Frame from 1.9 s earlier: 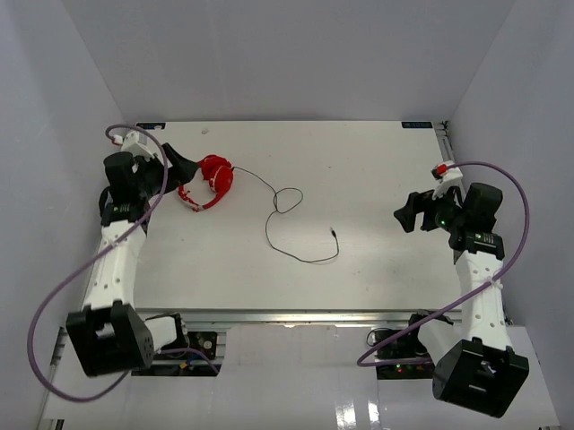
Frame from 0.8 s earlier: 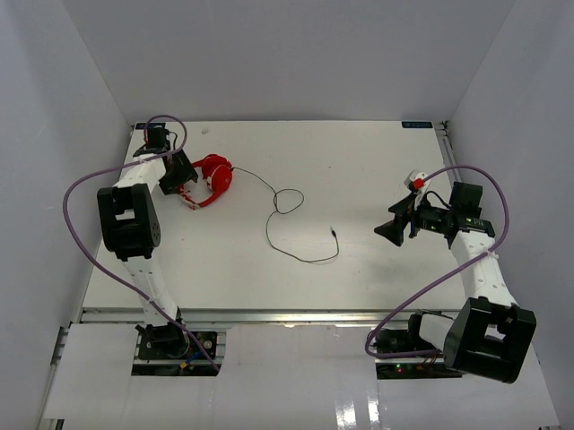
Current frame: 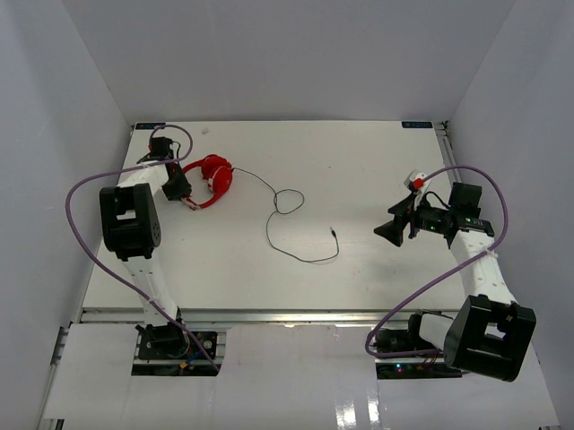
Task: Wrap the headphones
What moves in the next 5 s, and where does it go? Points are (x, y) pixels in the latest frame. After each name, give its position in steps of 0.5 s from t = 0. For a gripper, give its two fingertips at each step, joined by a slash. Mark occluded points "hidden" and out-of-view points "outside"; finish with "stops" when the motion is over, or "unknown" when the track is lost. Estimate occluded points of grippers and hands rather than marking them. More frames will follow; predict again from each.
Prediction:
red headphones: (207, 181) (249, 185) (285, 156) (300, 143) (294, 84) (285, 54) (289, 59) (276, 47) (307, 117) (320, 201) (337, 180)
thin black headphone cable: (286, 215) (305, 227) (323, 219) (325, 215) (321, 165) (320, 148) (326, 152) (317, 145) (342, 195) (348, 210) (361, 202)
robot's left gripper: (181, 199)/(188, 196) (218, 187)/(218, 187) (260, 159)/(260, 159) (272, 153)/(272, 153) (282, 108)/(282, 108) (277, 82)/(277, 82) (277, 87)/(277, 87) (265, 76)/(265, 76) (275, 107)/(275, 107) (296, 202)/(296, 202) (308, 166)/(308, 166)
robot's right gripper: (374, 229)/(387, 210) (362, 234)/(372, 211) (337, 201)/(349, 175) (318, 188)/(328, 167) (312, 196)/(313, 190) (308, 206)/(316, 183) (292, 186)/(299, 158) (295, 200)/(295, 200) (325, 200)/(325, 200) (361, 158)/(361, 158) (366, 183)/(366, 183)

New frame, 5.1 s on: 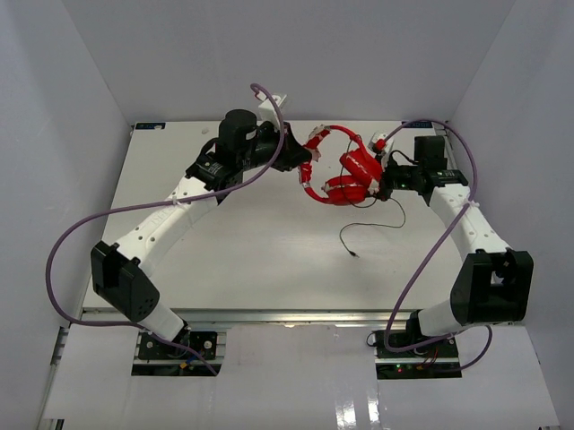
red headphones: (343, 168) (347, 115) (337, 80) (301, 43) (293, 85) (323, 182) (338, 181) (339, 129) (334, 89) (339, 92) (349, 114)
thin black headphone cable: (365, 199) (350, 170) (335, 156) (326, 137) (313, 139) (334, 182) (349, 184) (337, 143) (334, 100) (322, 121) (335, 133)
robot's left gripper: (310, 155)/(310, 155) (310, 110)/(310, 110) (300, 86)/(300, 86) (265, 60)/(265, 60) (266, 106)/(266, 106) (293, 196)/(293, 196) (310, 176)/(310, 176) (310, 134)/(310, 134) (308, 97)/(308, 97) (308, 100)/(308, 100) (322, 133)/(322, 133)
robot's right gripper: (354, 188)/(354, 188) (316, 187)/(315, 187) (315, 201)/(310, 192) (303, 231)/(300, 225) (307, 176)/(308, 175) (356, 156)/(356, 156) (357, 167)/(358, 166) (325, 184)/(325, 179) (317, 198)/(313, 186) (321, 181)/(330, 153) (310, 191)/(316, 168)

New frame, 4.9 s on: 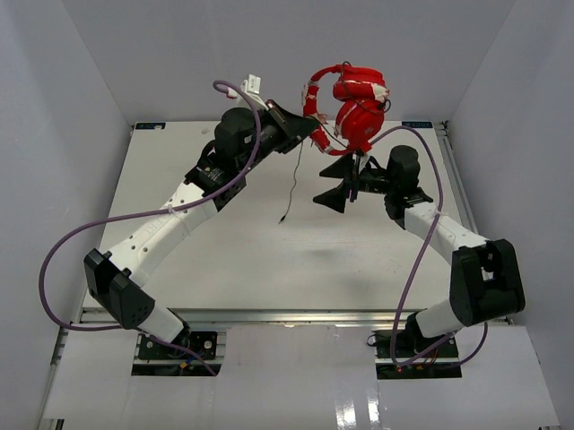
red headphones: (347, 108) (355, 127) (355, 131) (337, 169) (332, 192) (350, 159) (352, 162) (348, 160) (345, 157) (358, 138) (351, 120)
thin black headphone cable: (331, 132) (344, 137) (338, 142) (342, 159) (344, 177) (344, 168) (349, 167) (350, 169) (351, 172) (352, 160) (350, 151)
robot's left gripper: (317, 122)/(317, 122) (328, 141)/(328, 141) (328, 147)/(328, 147) (307, 206)/(307, 206) (299, 193)/(299, 193) (315, 153)/(315, 153) (317, 149)/(317, 149) (297, 161)/(297, 161) (302, 147)/(302, 147) (317, 132)/(317, 132) (314, 108)/(314, 108)
robot's right gripper: (312, 197)/(319, 173) (303, 154)/(312, 132) (309, 153)/(309, 153) (353, 94)/(353, 94) (359, 122)/(359, 122) (339, 155)/(339, 154) (351, 150)/(351, 150) (373, 143)/(373, 143) (360, 156)/(360, 156) (330, 164)/(331, 163) (312, 186)/(312, 186)

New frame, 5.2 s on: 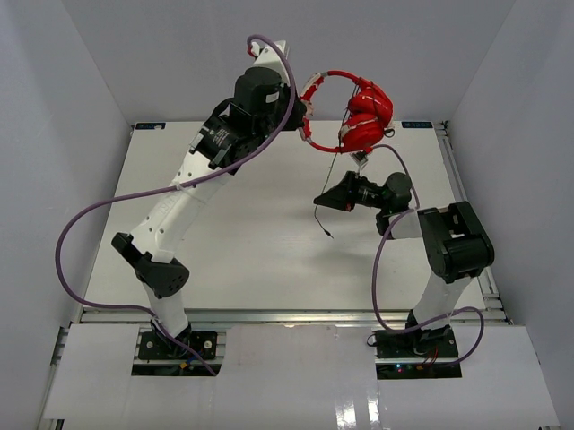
red headphones: (348, 113) (323, 132) (324, 166) (334, 197) (336, 200) (336, 187) (341, 186) (330, 202) (329, 224) (332, 231) (332, 229)
thin black headphone cable: (349, 148) (333, 156) (333, 179) (336, 201) (339, 205) (341, 194) (346, 191) (334, 206) (330, 227) (332, 234) (331, 232)
robot's left gripper: (304, 107)/(304, 107) (277, 138)/(277, 138) (291, 169)/(291, 169) (306, 191)/(306, 191) (304, 193)/(304, 193) (310, 189)/(310, 189) (316, 188)/(316, 188) (310, 204)/(310, 204) (314, 218)/(314, 218) (310, 222)/(310, 222) (305, 219)/(307, 219)
robot's right gripper: (313, 199)/(313, 199) (314, 187)/(314, 187) (327, 208)/(327, 207) (340, 204)/(340, 203) (331, 222)/(331, 221) (326, 238)/(326, 238) (321, 239)/(320, 239) (317, 216)/(317, 215) (322, 219)/(321, 218) (318, 230)/(318, 229) (317, 237)/(314, 231)

